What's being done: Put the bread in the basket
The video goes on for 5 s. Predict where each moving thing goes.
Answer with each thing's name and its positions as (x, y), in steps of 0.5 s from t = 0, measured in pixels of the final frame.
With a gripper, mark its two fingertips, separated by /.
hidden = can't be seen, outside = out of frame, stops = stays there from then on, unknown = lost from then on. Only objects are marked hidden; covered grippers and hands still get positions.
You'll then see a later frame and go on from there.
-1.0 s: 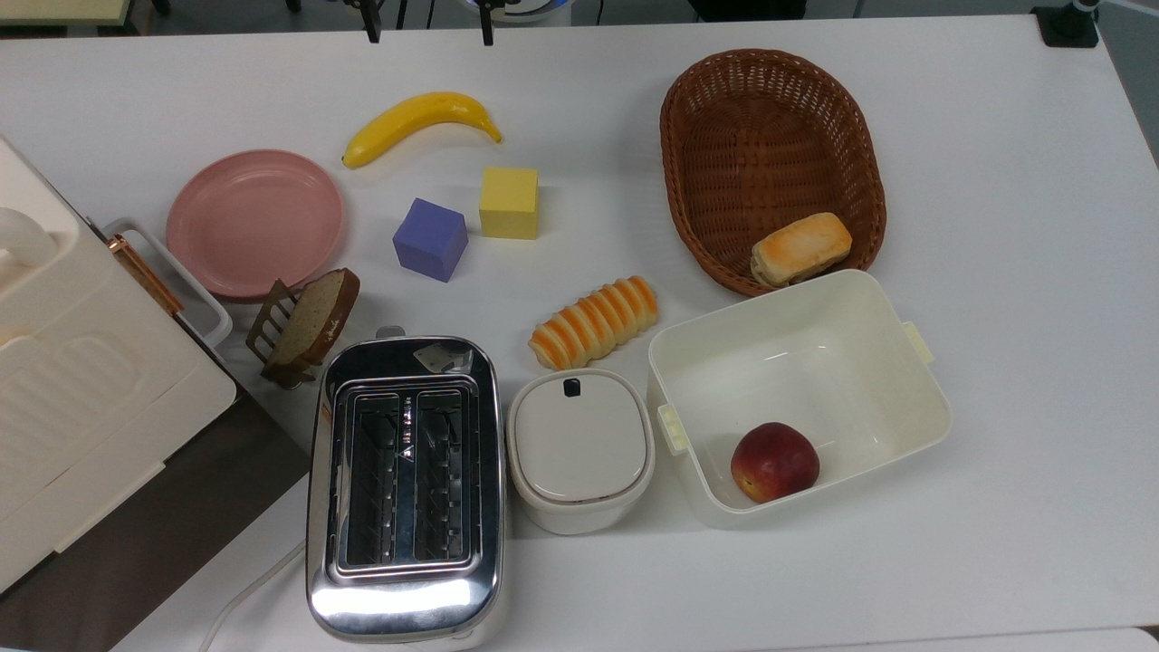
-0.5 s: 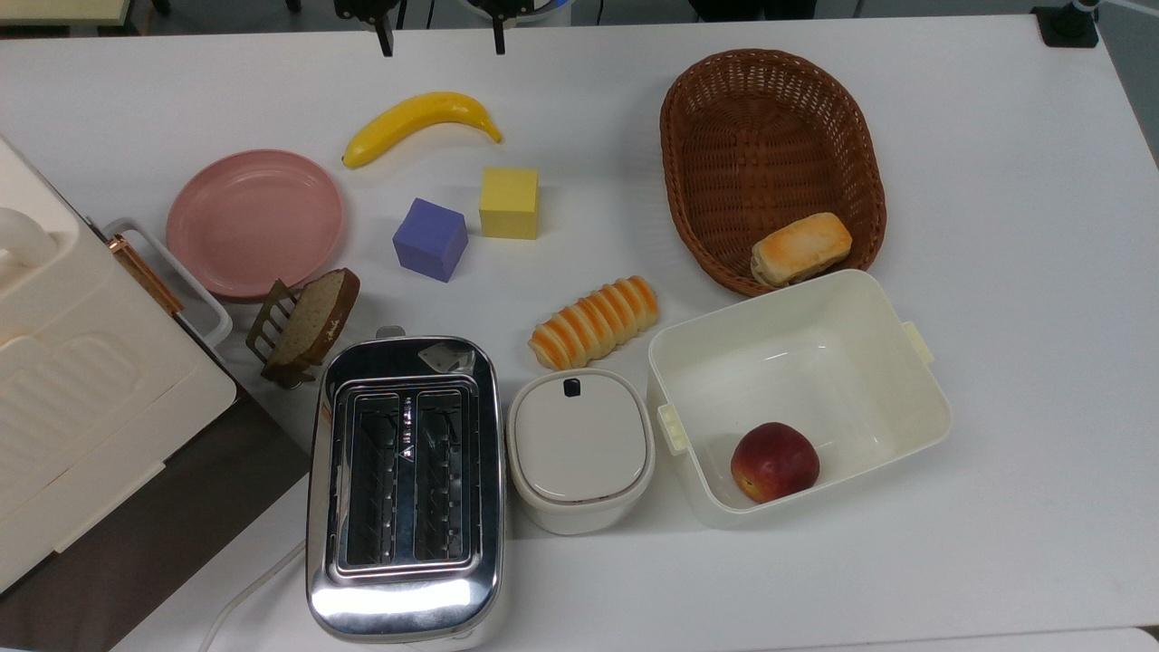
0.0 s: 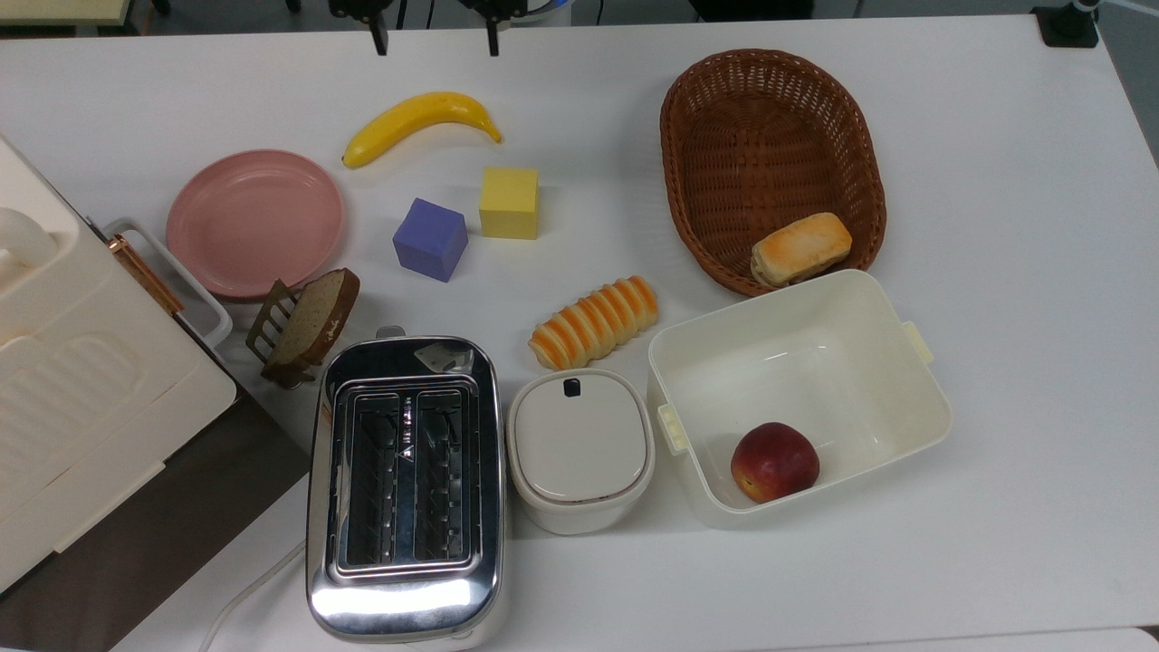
gripper: (388, 49)/(488, 50) (392, 75)/(486, 86) (374, 102)/(462, 120) (384, 102)/(473, 120) (395, 125)/(478, 152) (498, 199)/(565, 241) (503, 237)/(550, 294) (525, 272)/(572, 329) (540, 293)/(590, 347) (546, 306)/(598, 358) (552, 317)/(597, 358)

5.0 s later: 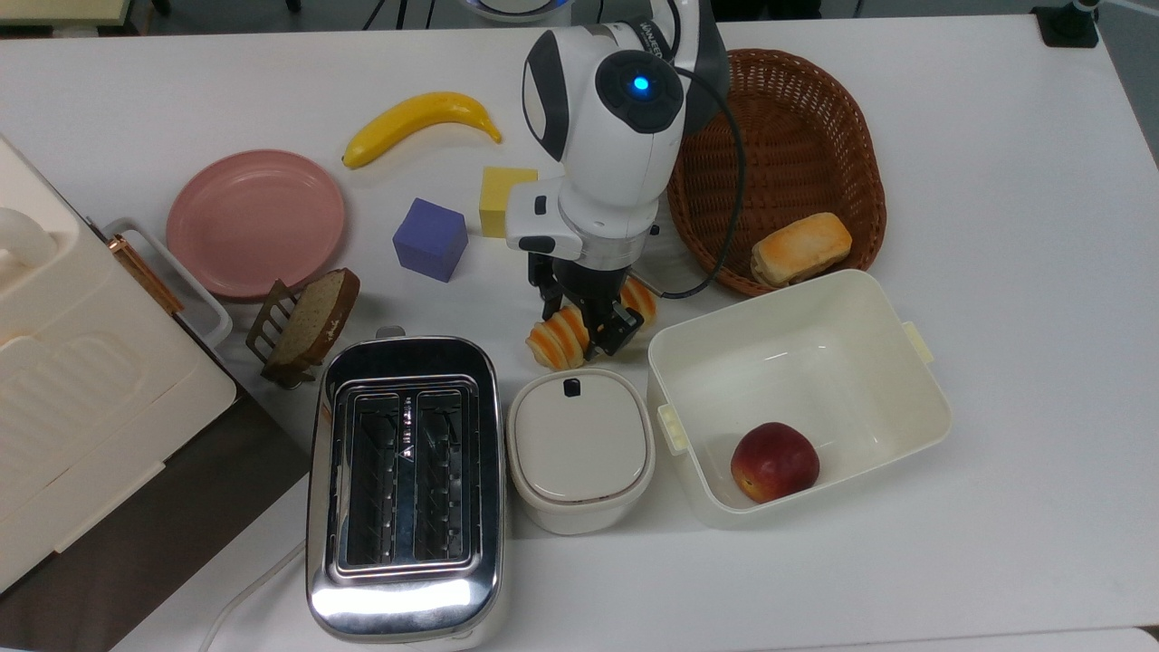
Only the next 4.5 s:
striped bread roll: (592, 322) (591, 327) (571, 270) (596, 128) (722, 93) (767, 79) (767, 139) (764, 164) stops
gripper: (553, 320)/(594, 358) (567, 340)/(575, 347) (532, 280)/(542, 288) (571, 142)/(580, 147) (711, 112)/(720, 114) (766, 100)/(774, 101) (752, 96)/(789, 102) (732, 86)/(809, 101) (617, 39)/(709, 57) outside/(547, 10)

